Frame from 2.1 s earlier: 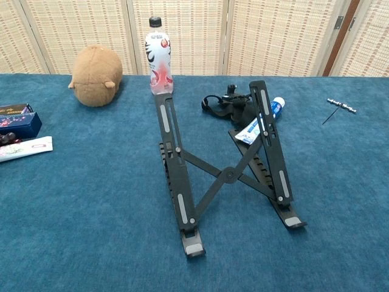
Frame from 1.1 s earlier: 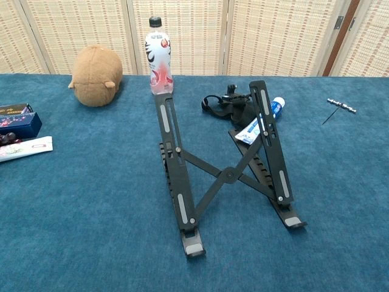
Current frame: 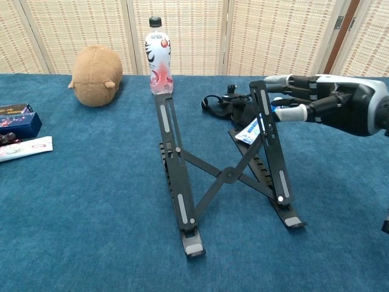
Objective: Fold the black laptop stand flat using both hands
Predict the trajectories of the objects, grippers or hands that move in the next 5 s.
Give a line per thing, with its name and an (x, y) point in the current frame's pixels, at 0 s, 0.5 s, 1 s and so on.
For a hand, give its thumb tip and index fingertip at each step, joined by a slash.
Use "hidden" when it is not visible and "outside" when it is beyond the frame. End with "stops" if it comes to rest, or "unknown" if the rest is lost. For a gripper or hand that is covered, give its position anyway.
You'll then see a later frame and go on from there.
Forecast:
black folding laptop stand: (225, 169) (218, 172) (228, 178) (236, 188) (235, 187) (237, 190) stops
left robot hand: outside outside outside outside outside outside outside (0, 173)/(26, 148) (53, 202)/(87, 185) (101, 212)/(133, 202) (129, 220)/(160, 211)
right robot hand: (273, 115)/(264, 80) (262, 111)/(250, 72) (345, 140)/(285, 64) (388, 151)/(320, 74) (348, 169)/(287, 91) (337, 190)/(278, 120) (344, 176)/(284, 110) (380, 114)/(308, 41) (388, 103)/(326, 26) (388, 108)/(332, 32) (388, 113)/(338, 38)

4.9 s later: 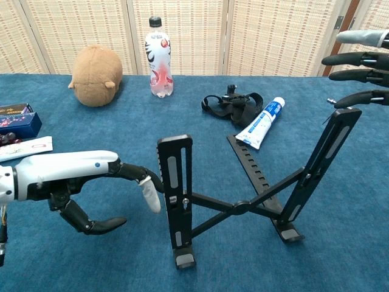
black folding laptop stand: (239, 191) (239, 191) (239, 191) (240, 191) (240, 192) (239, 192) (239, 192) (229, 179) (220, 191) (219, 195) (219, 195)
left robot hand: (125, 220)/(157, 211) (144, 221)/(170, 209) (147, 224)/(172, 211) (148, 229)/(174, 214) (138, 213)/(171, 193) (100, 168)/(140, 134) (39, 127)/(74, 69) (6, 117)/(41, 54) (14, 120)/(53, 65) (52, 143)/(95, 91) (68, 155)/(110, 105)
right robot hand: (388, 113)/(337, 38) (388, 114)/(343, 39) (388, 114)/(346, 38) (388, 114)/(350, 38) (388, 117)/(353, 39) (378, 129)/(339, 49) (352, 147)/(300, 71) (289, 130)/(264, 59) (294, 123)/(256, 26) (334, 166)/(270, 83) (334, 189)/(266, 127)

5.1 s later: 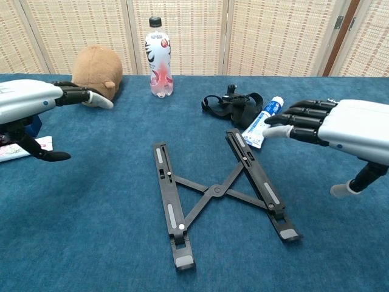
black folding laptop stand: (219, 195) (215, 195) (210, 195) (196, 195) (191, 195) (187, 193) (183, 188) (181, 181) stops
left robot hand: (69, 156)/(112, 106) (73, 158)/(114, 109) (75, 162)/(114, 114) (97, 165)/(134, 122) (118, 167)/(153, 125) (128, 166)/(159, 126) (136, 166)/(165, 126) (141, 170)/(170, 130) (142, 169)/(173, 126) (113, 144)/(141, 100) (84, 132)/(109, 85)
right robot hand: (332, 192)/(264, 134) (301, 199)/(234, 147) (275, 205)/(210, 159) (258, 212)/(193, 169) (252, 215)/(186, 169) (247, 215)/(181, 169) (238, 213)/(172, 166) (222, 209)/(157, 160) (210, 205)/(144, 154) (211, 205)/(141, 151) (217, 208)/(139, 171)

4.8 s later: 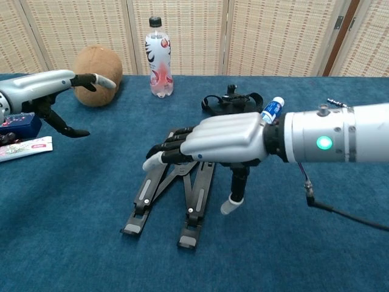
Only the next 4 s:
black folding laptop stand: (179, 179) (179, 179) (179, 179) (173, 178) (168, 177) stops
left robot hand: (89, 133)/(115, 86) (78, 130)/(101, 83) (72, 130)/(94, 84) (69, 130)/(90, 83) (68, 130)/(89, 83) (67, 130)/(89, 83) (64, 126)/(85, 77) (49, 117)/(66, 61) outside
right robot hand: (223, 211)/(144, 168) (209, 203)/(132, 175) (207, 211)/(132, 189) (199, 210)/(128, 187) (185, 205)/(127, 183) (176, 199)/(136, 186) (190, 187)/(131, 156) (268, 146)/(221, 90) (388, 116)/(376, 54)

